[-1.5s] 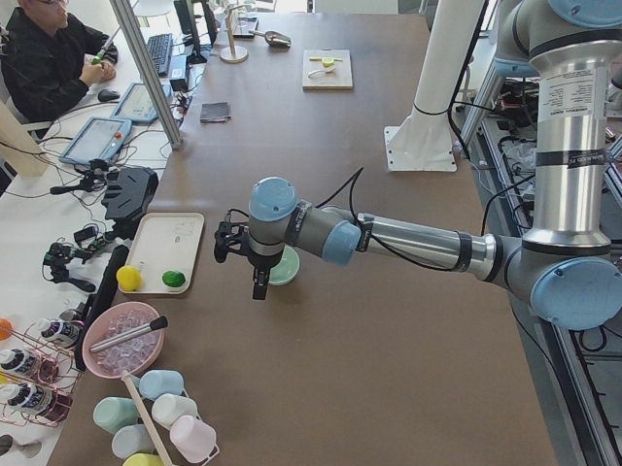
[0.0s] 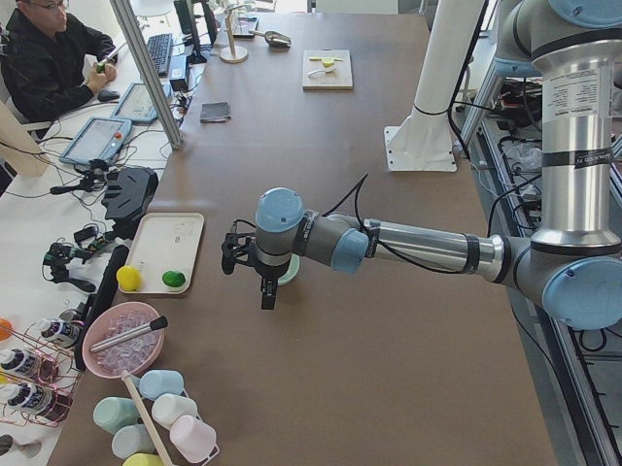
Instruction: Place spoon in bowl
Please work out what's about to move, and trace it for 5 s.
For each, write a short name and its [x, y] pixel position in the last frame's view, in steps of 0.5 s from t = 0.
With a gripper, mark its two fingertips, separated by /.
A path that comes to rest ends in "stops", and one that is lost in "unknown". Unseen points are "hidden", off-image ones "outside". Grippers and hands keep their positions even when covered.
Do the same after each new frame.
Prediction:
robot's left gripper: [266, 304]/[269, 271] [266, 303]/[269, 271] [266, 303]/[269, 270] [263, 292]/[267, 259] [258, 272]/[269, 243] [257, 268]/[268, 240] [258, 291]/[269, 265] [264, 295]/[275, 269] [270, 295]/[281, 273] [275, 282]/[277, 278] [265, 241]/[265, 240]

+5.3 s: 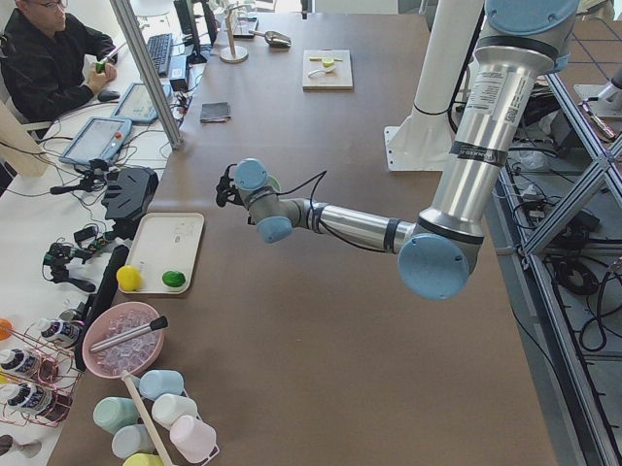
light green bowl: [263, 191] [278, 162] [291, 137] [293, 138] stops
robot's left gripper: [258, 214]/[258, 213] [271, 170]/[271, 168] [290, 152]/[291, 151] [297, 155]/[297, 154] [294, 154]/[295, 141] [272, 148]/[276, 127] [259, 151]/[267, 131] [258, 153]/[266, 134] stops
robot's right gripper: [304, 20]/[303, 15] [300, 37]/[300, 31] [301, 46]/[300, 40] [303, 49]/[301, 43] [303, 51]/[301, 45] [307, 65]/[304, 57] [312, 70]/[307, 62] [317, 72]/[312, 64] [319, 76]/[314, 68] [320, 78]/[315, 70] [320, 77]/[317, 73]

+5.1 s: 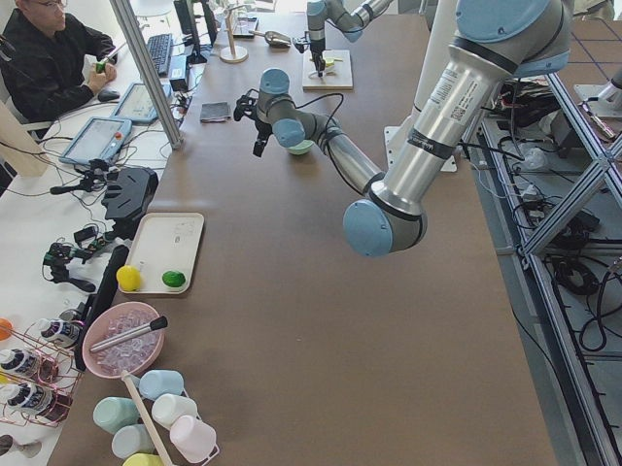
white spoon: [322, 71] [320, 69] [314, 65] [306, 67] [298, 76] [295, 94] [292, 112] [290, 127] [290, 134] [291, 140] [291, 140]
robot's left gripper: [259, 156]/[267, 137] [259, 156]/[268, 137] [260, 160]/[269, 141] [253, 173]/[265, 155] [235, 216]/[251, 199] [237, 261]/[252, 240] [237, 276]/[251, 253] [236, 280]/[250, 257] [235, 282]/[248, 260] [234, 281]/[247, 256] [226, 292]/[240, 264]
robot's right gripper: [320, 77]/[317, 73] [318, 76]/[317, 74] [312, 68]/[311, 67] [298, 68]/[298, 67] [289, 79]/[289, 78] [282, 99]/[282, 99] [279, 116]/[279, 115] [279, 126]/[280, 125] [275, 131]/[277, 127] [268, 110]/[273, 101] [274, 72]/[275, 62]

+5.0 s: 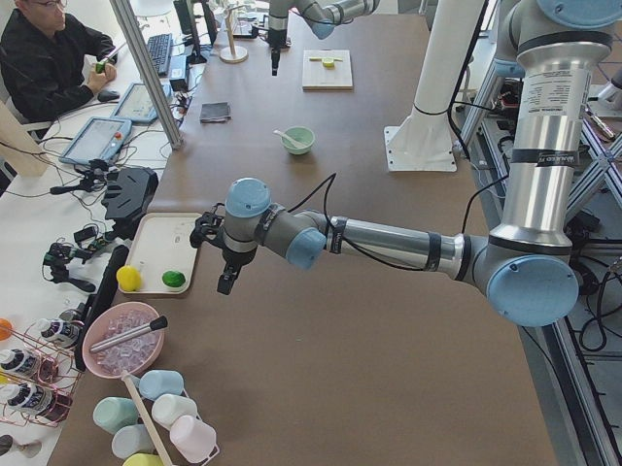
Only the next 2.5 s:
robot's left gripper: [226, 292]/[240, 264] [224, 304]/[239, 274] [226, 307]/[240, 277] [236, 323]/[247, 290] [247, 329]/[256, 295] [248, 330]/[256, 296]
robot's right gripper: [274, 73]/[275, 63] [285, 42]/[285, 34] [294, 25]/[293, 18] [299, 20]/[298, 13] stops

